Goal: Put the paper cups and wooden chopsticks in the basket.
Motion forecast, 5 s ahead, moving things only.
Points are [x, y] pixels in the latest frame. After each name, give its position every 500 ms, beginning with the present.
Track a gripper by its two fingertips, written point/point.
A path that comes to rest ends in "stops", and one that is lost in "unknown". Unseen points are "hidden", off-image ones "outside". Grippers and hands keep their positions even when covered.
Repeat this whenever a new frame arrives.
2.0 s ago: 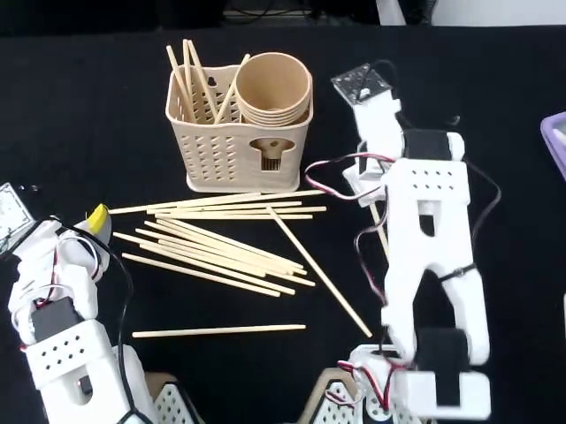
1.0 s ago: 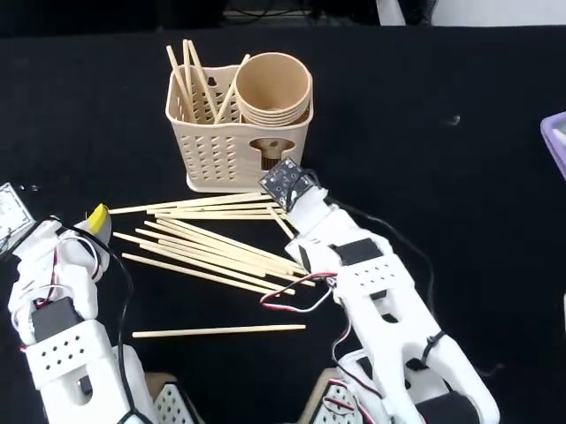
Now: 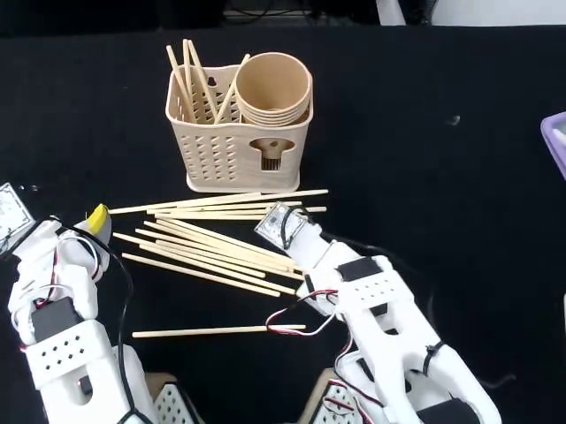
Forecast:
wooden chopstick: [329, 288] [323, 282] [320, 268] [322, 262] [284, 247] [214, 162] [183, 81] [192, 70] [194, 100] [196, 108] [196, 110]
wooden chopstick: [319, 272] [322, 276] [325, 269] [318, 258] [281, 245] [211, 162] [181, 81] [190, 70] [192, 101] [192, 110] [192, 111]
left gripper: [87, 213]/[103, 205] [87, 213]/[103, 205] [87, 213]/[103, 205] [87, 213]/[103, 205] [87, 213]/[103, 205] [87, 213]/[103, 205] [87, 213]/[103, 205] [87, 213]/[103, 205] [87, 213]/[103, 205] [113, 219]/[135, 216] [158, 246]/[182, 255]
right gripper: [316, 296]/[333, 282] [328, 293]/[343, 281] [333, 282]/[340, 276] [330, 274]/[337, 268] [291, 258]/[298, 252] [217, 175]/[226, 168] [177, 81]/[188, 74] [177, 43]/[192, 38] [175, 72]/[201, 59] [248, 154]/[273, 141] [312, 220]/[337, 210]

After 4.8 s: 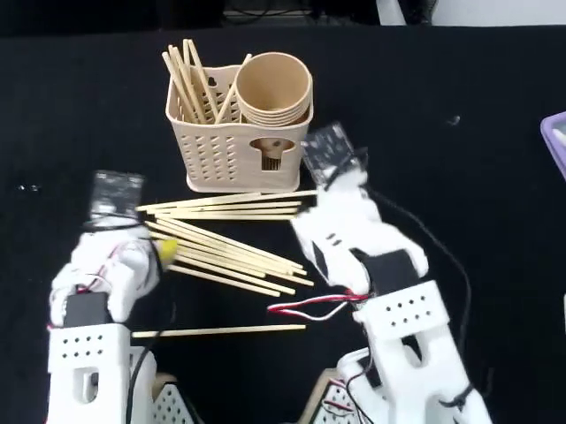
left gripper: [149, 237]/[175, 241] [173, 260]/[192, 275] [174, 249]/[190, 262] [175, 266]/[192, 283] [173, 260]/[189, 277] [172, 258]/[187, 274] [172, 265]/[187, 282] [172, 272]/[186, 291] [171, 268]/[186, 286] [171, 265]/[186, 283] [173, 264]/[185, 277]
right gripper: [302, 207]/[327, 194] [326, 240]/[351, 232] [308, 237]/[333, 226] stops

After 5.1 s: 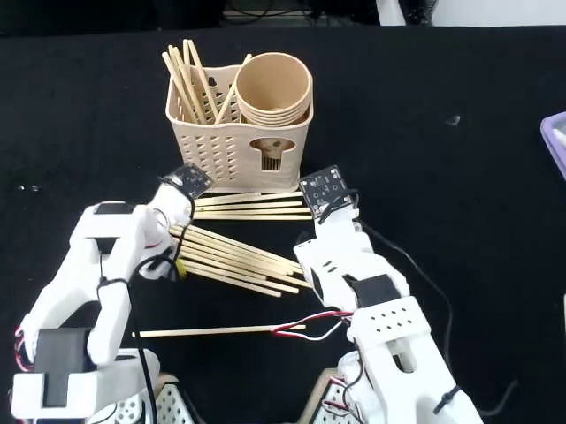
wooden chopstick: [202, 274] [200, 273] [198, 288] [198, 291] [197, 289] [194, 284] [191, 279] [190, 278] stops
wooden chopstick: [221, 272] [223, 269] [224, 280] [225, 283] [222, 278] [216, 266] [210, 255] [209, 253] [204, 254] [211, 254] [211, 254]
wooden chopstick: [211, 251] [211, 247] [211, 247] [211, 247] [211, 243] [211, 233] [211, 223] [210, 221] [210, 221] [210, 226] [210, 226]
left gripper: [173, 263]/[185, 276] [173, 268]/[178, 277] [166, 279]/[170, 291] [176, 284]/[181, 297] [185, 284]/[190, 298] [185, 281]/[191, 296] [185, 277]/[192, 293] [185, 276]/[192, 291] [184, 271]/[192, 287] stops

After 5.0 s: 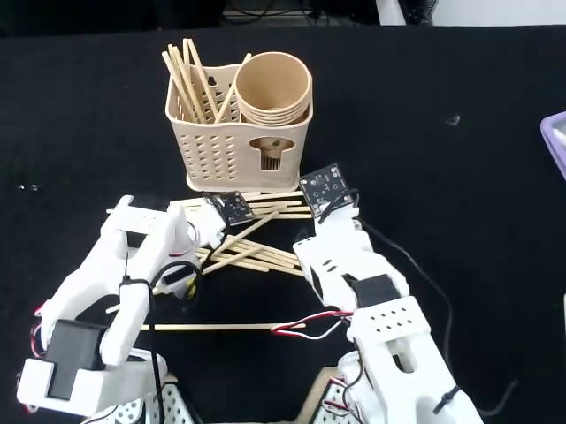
wooden chopstick: [186, 279] [180, 276] [172, 269] [117, 273] [78, 177] [67, 108] [131, 72] [179, 58] [194, 78] [195, 106] [195, 111]
wooden chopstick: [211, 254] [210, 264] [196, 258] [133, 262] [83, 166] [65, 97] [130, 65] [179, 53] [194, 77] [194, 109] [194, 116]
left gripper: [184, 271]/[192, 284] [187, 269]/[190, 276] [169, 265]/[172, 274] [111, 273]/[116, 279] [71, 181]/[80, 184] [70, 113]/[83, 108] [124, 62]/[136, 58] [168, 43]/[180, 39] [181, 59]/[197, 56] [169, 55]/[195, 55] [53, 154]/[81, 147]
right gripper: [306, 233]/[332, 223] [306, 233]/[332, 223] [309, 231]/[334, 223] [339, 219]/[365, 216] stops

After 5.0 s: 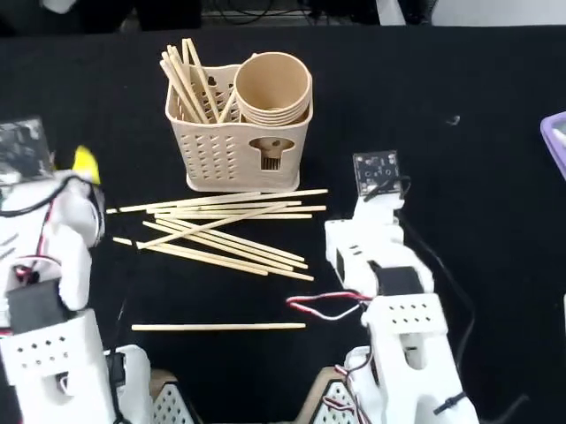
wooden chopstick: [218, 327] [218, 327] [218, 327] [218, 327] [218, 328] [239, 300] [235, 267] [237, 265] [236, 267] [247, 279] [267, 306]
wooden chopstick: [190, 256] [190, 256] [190, 256] [190, 256] [190, 256] [190, 256] [190, 256] [189, 248] [191, 252] [197, 263] [221, 291]
wooden chopstick: [236, 262] [236, 262] [236, 262] [236, 262] [236, 262] [236, 262] [236, 262] [233, 253] stops
left gripper: [53, 154]/[81, 147] [103, 233]/[126, 231] [106, 238]/[128, 237] [99, 245]/[119, 242] [73, 249]/[89, 243] [57, 252]/[69, 243] stops
right gripper: [339, 217]/[365, 214] [324, 242]/[348, 231] [279, 296]/[294, 276] [259, 329]/[267, 307] [249, 337]/[253, 323] [256, 311]/[259, 304] [257, 279]/[261, 271] [254, 275]/[260, 261] [251, 278]/[261, 257] [262, 292]/[270, 274] [278, 314]/[285, 297]

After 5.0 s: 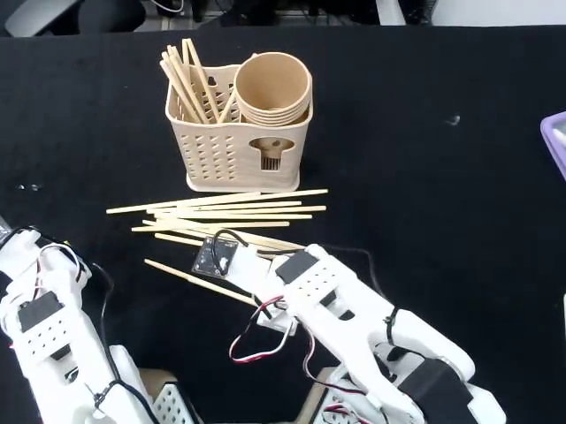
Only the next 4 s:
wooden chopstick: [267, 306] [268, 291] [268, 291] [268, 291] [272, 296] [261, 273] [235, 166] [206, 79] [206, 92]
wooden chopstick: [221, 291] [221, 288] [217, 284] [217, 283] [219, 283] [217, 263] [205, 131] [192, 41] [188, 56]
right gripper: [278, 314]/[285, 297] [260, 306]/[268, 286] [237, 295]/[245, 276] [228, 290]/[233, 275] [228, 289]/[232, 279] [233, 273]/[237, 265] [210, 146]/[221, 135] [179, 25]/[193, 21] [175, 47]/[188, 40]

